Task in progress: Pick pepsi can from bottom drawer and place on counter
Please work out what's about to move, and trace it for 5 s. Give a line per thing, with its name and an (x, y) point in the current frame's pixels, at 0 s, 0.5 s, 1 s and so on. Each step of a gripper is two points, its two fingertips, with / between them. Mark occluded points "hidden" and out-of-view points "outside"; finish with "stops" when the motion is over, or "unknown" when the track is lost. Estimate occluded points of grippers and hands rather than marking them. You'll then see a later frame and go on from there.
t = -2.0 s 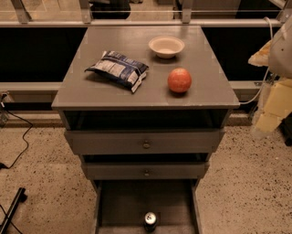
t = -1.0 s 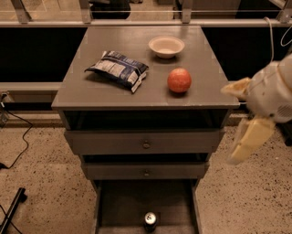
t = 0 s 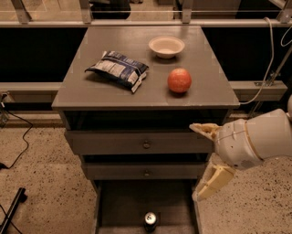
robot gripper: (190, 126)/(195, 199) (177, 146)/(177, 214) (168, 159)/(165, 223) (165, 166)/(159, 226) (169, 169)/(161, 222) (171, 182)/(162, 231) (165, 197)/(160, 232) (161, 200)/(156, 232) (158, 199)/(152, 232) (156, 198)/(149, 232) (152, 203)/(144, 232)

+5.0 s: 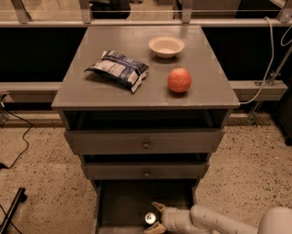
blue pepsi can: (150, 222) (150, 221) (150, 217) (154, 203) (159, 194) (169, 187) (168, 191) (172, 170) (176, 150) (186, 127) (208, 100)
robot gripper: (152, 203)/(144, 232) (149, 207)/(143, 226) (148, 205)/(143, 221) (151, 191)/(146, 209) (155, 182)/(150, 203) (164, 173)/(158, 197) (163, 177)/(157, 201) (165, 154)/(161, 180) (168, 132)/(165, 158) (177, 107)/(175, 134) (200, 78)/(195, 103)

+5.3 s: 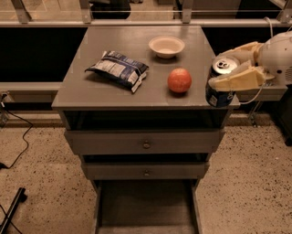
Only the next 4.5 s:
blue pepsi can: (222, 82) (220, 79) (215, 72) (215, 71) (224, 71) (228, 74) (229, 77) (225, 80) (221, 82) (220, 81)
robot gripper: (215, 58)/(209, 82) (213, 56)/(206, 79) (209, 50)/(201, 69) (210, 50)/(203, 65) (217, 52)/(211, 65) (222, 55)/(216, 67) (224, 59)/(219, 69) (221, 62)/(215, 72) (216, 65)/(211, 75) (215, 64)/(207, 77)

